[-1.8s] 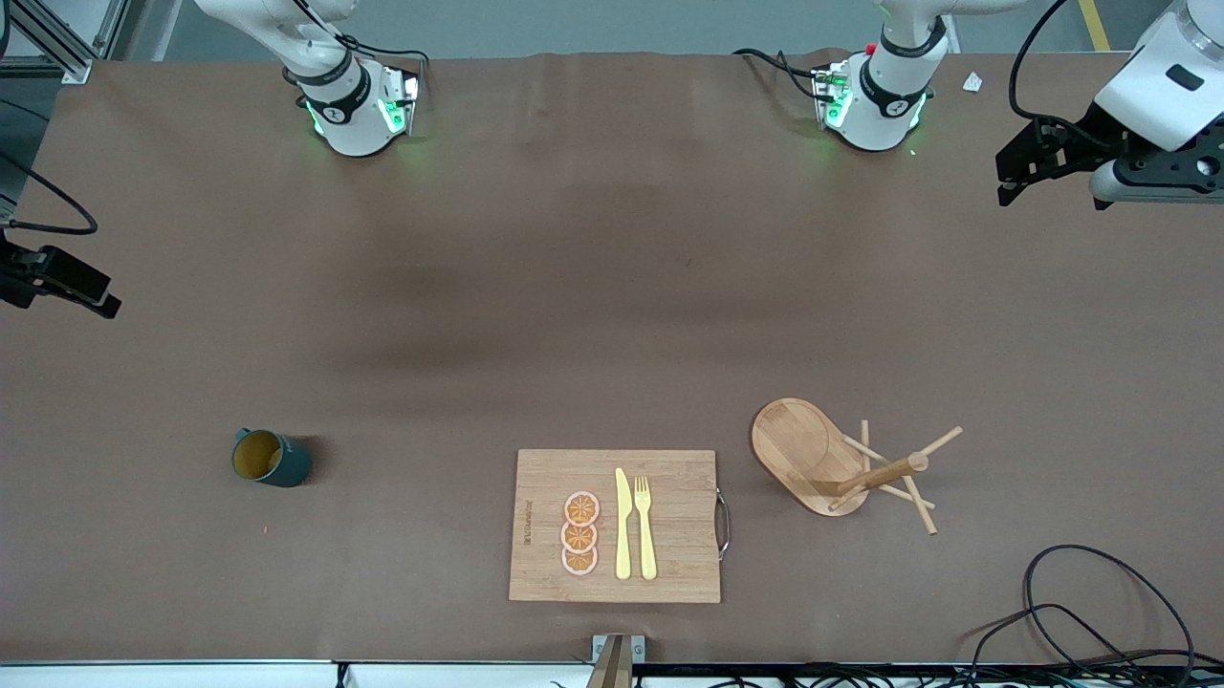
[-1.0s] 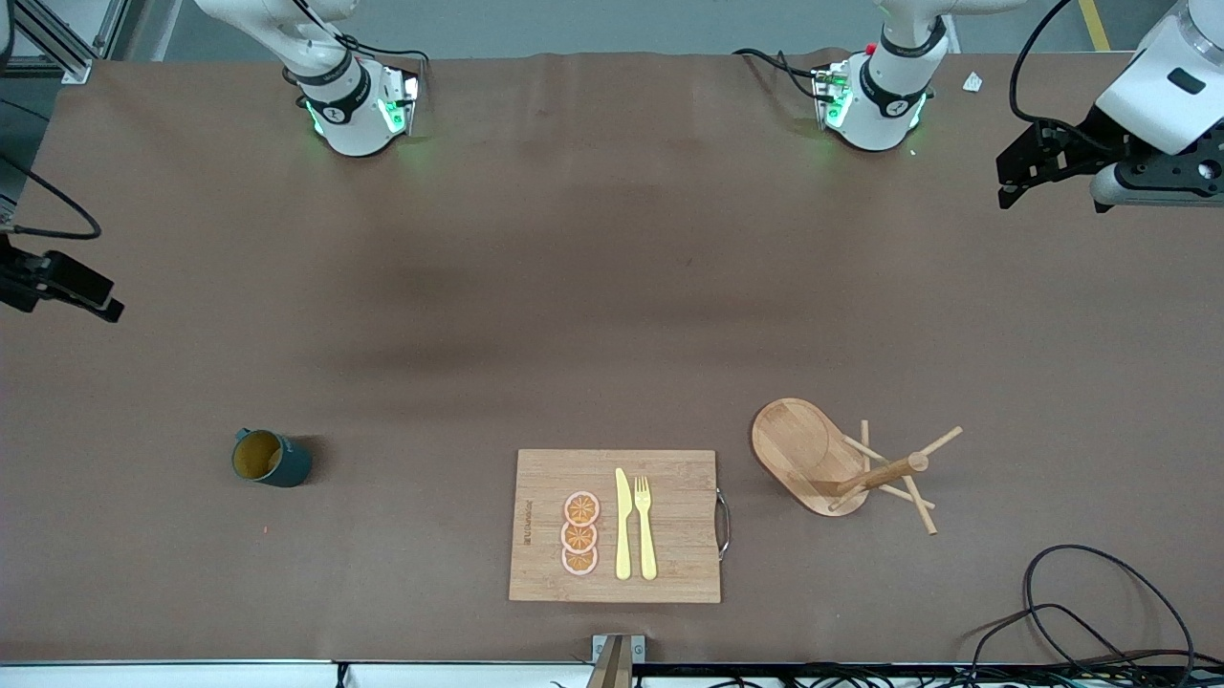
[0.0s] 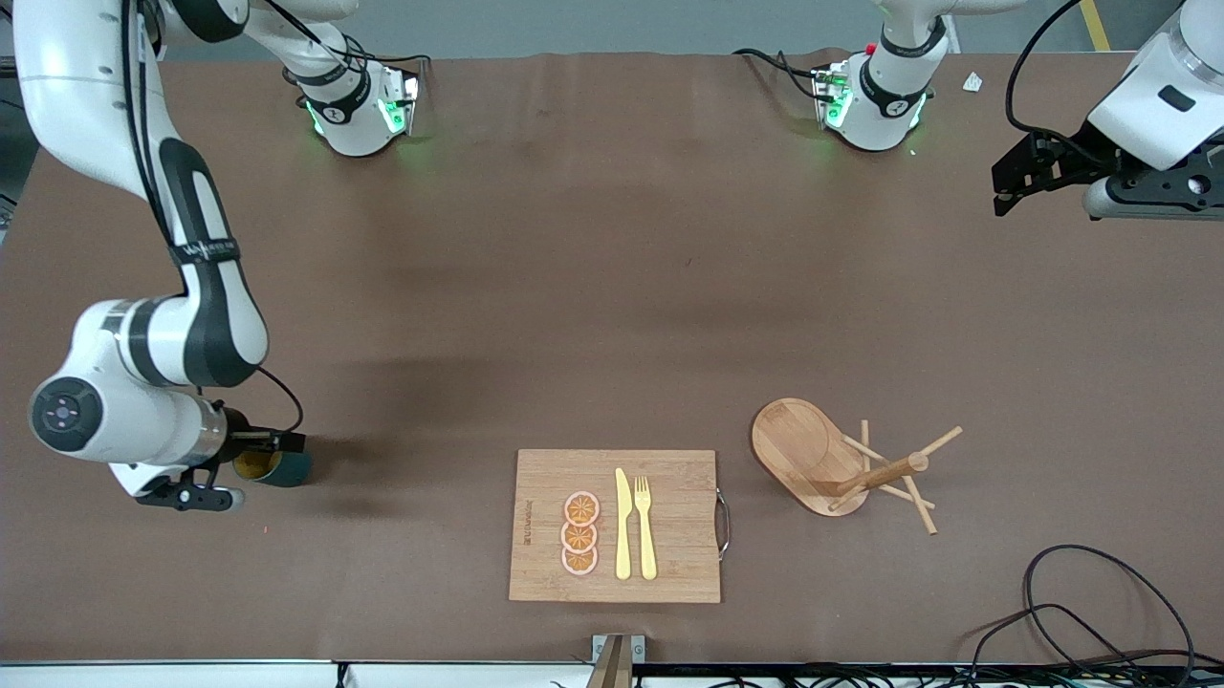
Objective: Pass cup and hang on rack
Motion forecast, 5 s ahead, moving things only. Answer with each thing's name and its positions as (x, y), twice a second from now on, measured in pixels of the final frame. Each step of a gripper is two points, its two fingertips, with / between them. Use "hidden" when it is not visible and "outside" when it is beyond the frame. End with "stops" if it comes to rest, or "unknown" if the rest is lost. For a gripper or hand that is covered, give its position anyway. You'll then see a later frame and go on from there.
dark teal cup: (272, 459) (272, 459) (285, 469) (393, 461) (591, 410) (699, 369) (710, 369) stops
robot's left gripper: (1000, 210)/(1086, 214) (993, 208)/(1079, 214) (987, 207)/(1073, 213) (980, 207)/(1066, 214) (990, 209)/(1077, 215) (993, 212)/(1079, 217) (1002, 214)/(1088, 218) (967, 218)/(1051, 218) (813, 265)/(888, 251) (675, 295)/(732, 268) (633, 311)/(675, 278)
robot's right gripper: (243, 440)/(298, 445) (265, 456)/(305, 460) (280, 462)/(282, 462) (396, 464)/(398, 464) (623, 400)/(625, 400) (711, 358)/(714, 358) (657, 385)/(701, 391) (472, 462)/(531, 468) (225, 491)/(293, 490) (119, 409)/(193, 409) (95, 352)/(171, 350)

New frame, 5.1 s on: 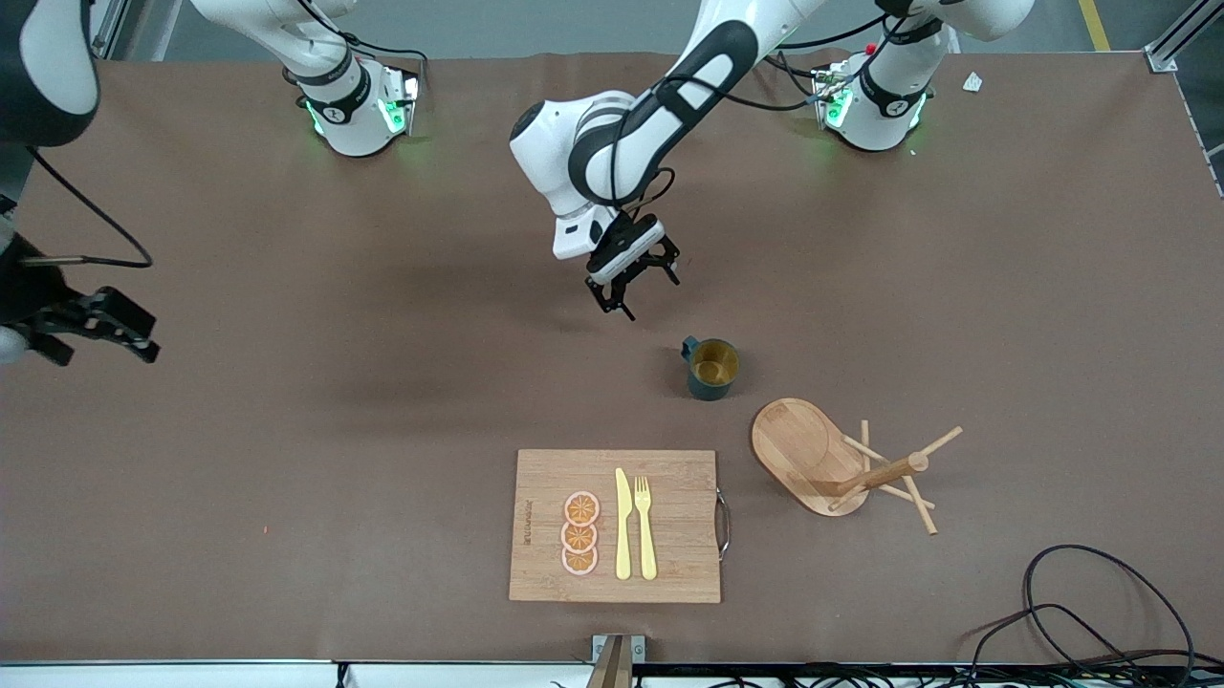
dark teal cup: (712, 369) (712, 369) (712, 369) (706, 370) (692, 374) (678, 377) (697, 385) (733, 394) (760, 412) (789, 432) (818, 450)
robot's left gripper: (633, 315)/(674, 283) (651, 329)/(689, 300) (660, 342)/(700, 317) (679, 367)/(709, 349) (683, 369)/(692, 363) (644, 363)/(653, 355) (660, 364)/(669, 354) (713, 379)/(719, 367) (761, 404)/(766, 391) (786, 424)/(790, 411) (826, 448)/(828, 433)
robot's right gripper: (69, 359)/(149, 356) (44, 339)/(127, 335) (53, 329)/(135, 325) stops

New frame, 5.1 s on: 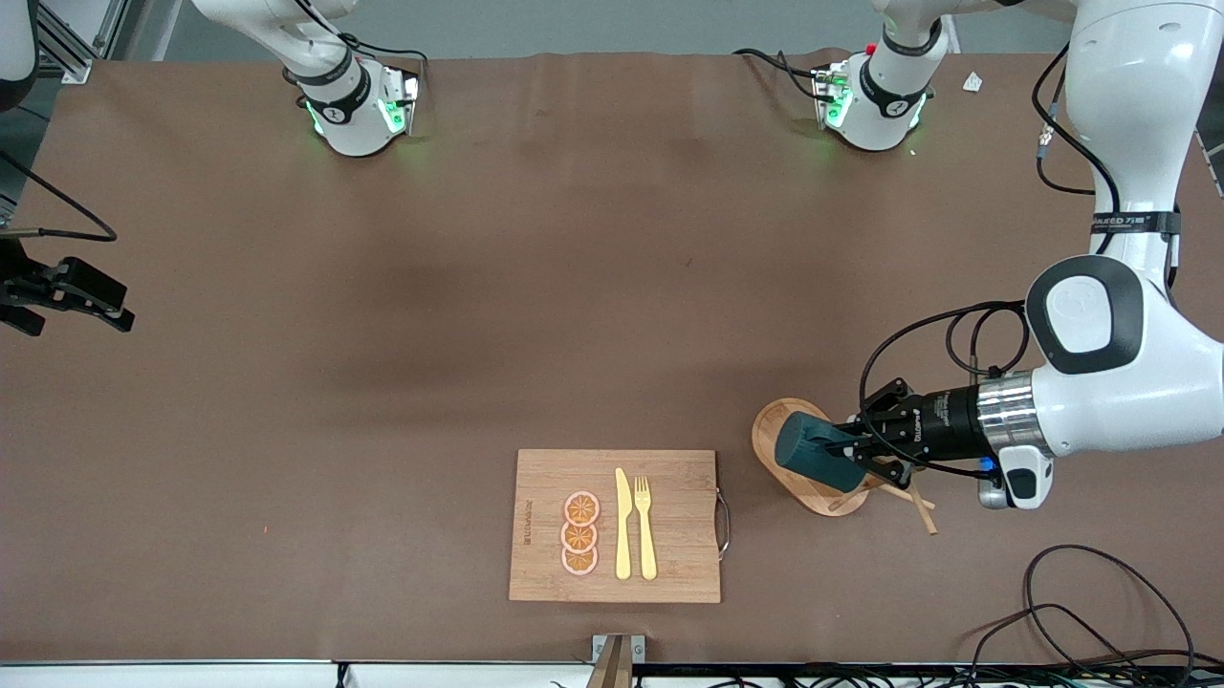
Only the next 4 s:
dark teal cup: (820, 451) (832, 455) (836, 456) stops
robot's left gripper: (829, 449)/(830, 435) (841, 455)/(842, 441) (845, 457)/(846, 443) (861, 475)/(861, 435) (881, 482)/(879, 416) (905, 423)/(935, 376) (984, 352)/(1057, 334) (1014, 241)/(1096, 231) (995, 191)/(1074, 186)

